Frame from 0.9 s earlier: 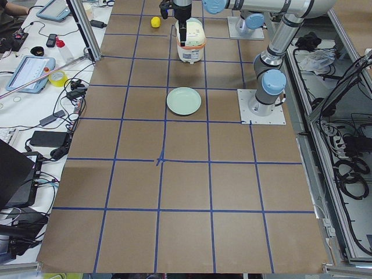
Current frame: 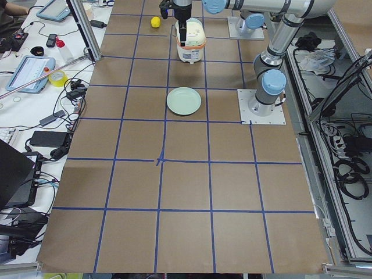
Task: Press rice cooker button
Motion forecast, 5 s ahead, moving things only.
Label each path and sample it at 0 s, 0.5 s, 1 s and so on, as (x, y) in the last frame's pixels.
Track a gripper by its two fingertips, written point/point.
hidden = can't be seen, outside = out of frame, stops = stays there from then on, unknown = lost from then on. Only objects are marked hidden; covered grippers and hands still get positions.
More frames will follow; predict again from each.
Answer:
right gripper: (183, 7)/(183, 6) (184, 8)/(184, 6) (185, 8)/(185, 7) (187, 12)/(187, 10) (189, 15)/(189, 14) (190, 18)/(190, 17) (190, 22)/(190, 21) (190, 24)/(190, 23) (188, 21)/(188, 20) (186, 16)/(186, 15) (184, 10)/(184, 9)

